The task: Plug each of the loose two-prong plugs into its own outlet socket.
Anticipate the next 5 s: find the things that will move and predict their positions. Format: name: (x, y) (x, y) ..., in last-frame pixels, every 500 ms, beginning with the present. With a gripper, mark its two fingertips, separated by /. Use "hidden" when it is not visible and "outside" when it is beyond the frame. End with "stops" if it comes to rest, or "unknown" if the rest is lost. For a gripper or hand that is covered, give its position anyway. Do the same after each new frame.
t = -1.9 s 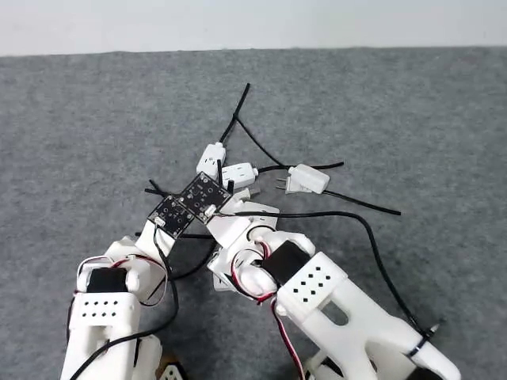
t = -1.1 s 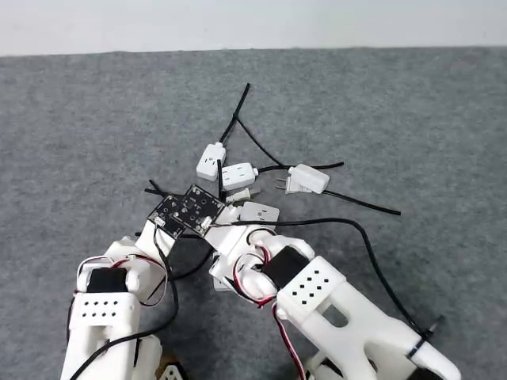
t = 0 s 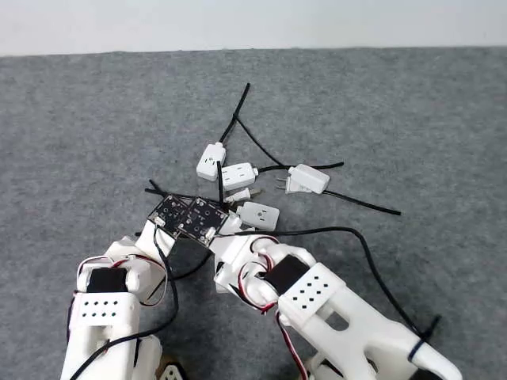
white outlet socket with black cord: (227, 272) (225, 272) hidden hidden hidden hidden hidden hidden hidden hidden (505, 310)
left gripper: (146, 260)/(154, 263) (146, 260)/(154, 263) (145, 260)/(153, 263) (109, 249)/(119, 250) (105, 249)/(114, 249) (108, 249)/(117, 249) (119, 248)/(129, 249) (139, 248)/(149, 250) (177, 241)/(198, 239) (217, 229)/(255, 224) (249, 217)/(297, 211)
right gripper: (224, 272)/(234, 260) (221, 272)/(231, 260) (221, 274)/(233, 264) (213, 277)/(227, 268) (223, 271)/(238, 263) (295, 243)/(311, 239) (407, 246)/(424, 249) outside outside outside (369, 253)/(380, 252)

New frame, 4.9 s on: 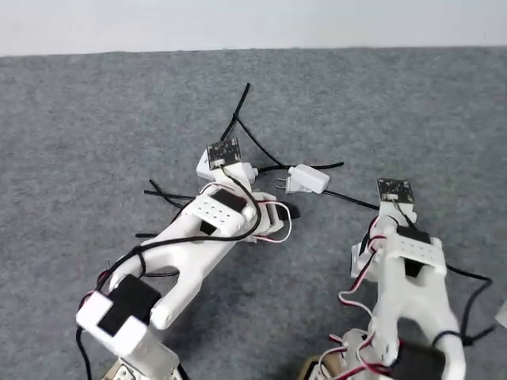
white outlet socket with black cord: hidden hidden hidden (253, 200) (254, 200) (259, 203) hidden hidden hidden hidden (244, 194)
white outlet socket with black cord: (238, 176) hidden hidden hidden hidden hidden hidden (237, 167) stops
left gripper: (249, 219)/(299, 212) (249, 207)/(286, 204) (249, 198)/(275, 198) (244, 199)/(275, 189) (244, 191)/(286, 174) (247, 196)/(294, 182) (247, 200)/(283, 194) (251, 202)/(270, 201) (240, 200)/(261, 195) (231, 193)/(266, 181) (232, 193)/(275, 180)
right gripper: (369, 253)/(380, 253) (368, 252)/(379, 251) (367, 250)/(377, 249) (364, 250)/(374, 249) (362, 250)/(372, 248) stops

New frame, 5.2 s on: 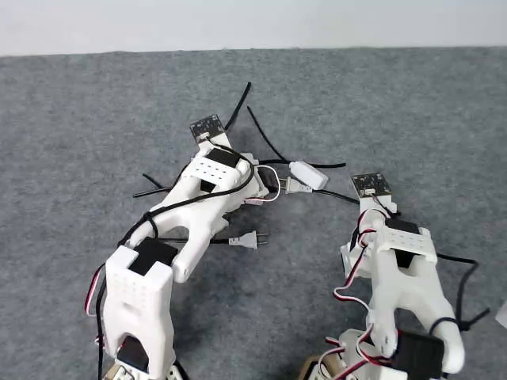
white outlet socket with black cord: (244, 194) hidden hidden (231, 191) (228, 192) hidden hidden hidden (287, 273) stops
white two-prong plug with black cord: (218, 227) (218, 228) (219, 229) (219, 229) (219, 229) hidden hidden (215, 242) stops
left gripper: (232, 195)/(277, 184) (233, 196)/(260, 191) (231, 197)/(247, 194) (219, 192)/(262, 166) (219, 188)/(246, 170) (231, 213)/(258, 204) (244, 239)/(270, 237) (246, 264)/(273, 267) (234, 256)/(325, 257) (254, 272)/(339, 280) (268, 278)/(359, 291)

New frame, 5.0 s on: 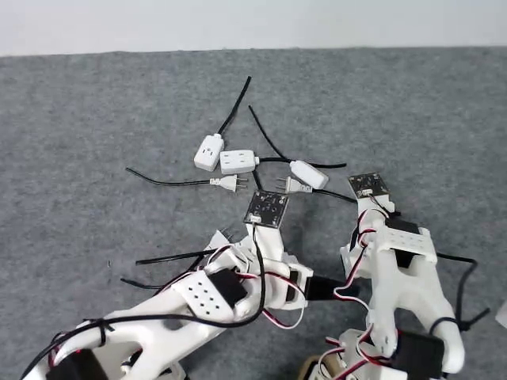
left gripper: (268, 278)/(359, 291) (272, 274)/(361, 287) (276, 280)/(364, 295) (276, 283)/(364, 300) (267, 272)/(352, 285) (260, 268)/(344, 281) (260, 273)/(341, 290) (260, 279)/(337, 298) (260, 276)/(345, 292) (261, 273)/(347, 286) (260, 272)/(347, 284)

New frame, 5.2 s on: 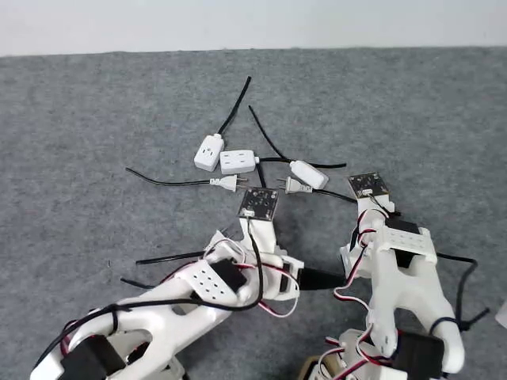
white two-prong plug with black cord: (247, 243) (247, 243) (247, 243) (247, 243) (247, 243) (247, 243) (247, 243) (247, 243) (246, 242) (240, 236) (235, 231)
left gripper: (259, 271)/(346, 281) (245, 268)/(321, 278) (246, 265)/(325, 273) (270, 268)/(349, 283) (270, 262)/(328, 273) (269, 260)/(320, 269) (269, 260)/(319, 269) (265, 257)/(315, 266) (260, 254)/(307, 263) (250, 251)/(283, 256) (239, 248)/(260, 249)

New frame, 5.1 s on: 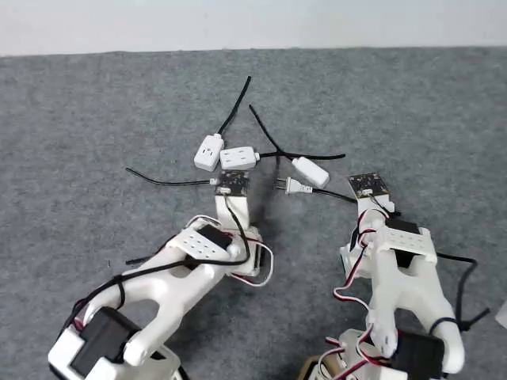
white outlet socket with black cord: hidden hidden hidden (288, 253) (290, 253) hidden (268, 253) stops
left gripper: (237, 247)/(255, 248) (245, 247)/(281, 249) (253, 247)/(307, 250) (265, 250)/(334, 255) (276, 258)/(335, 268) (251, 257)/(285, 262) (187, 242)/(218, 231) (132, 236)/(157, 219) (82, 235)/(102, 220) (61, 234)/(79, 219) (60, 233)/(77, 217)
right gripper: (358, 249)/(368, 247) (358, 249)/(368, 247) (358, 249)/(368, 247) (359, 249)/(369, 247) (359, 249)/(369, 247) (357, 249)/(368, 247) (357, 249)/(368, 247) (323, 246)/(328, 239) (265, 240)/(262, 225) (240, 238)/(234, 219) (237, 239)/(231, 217)

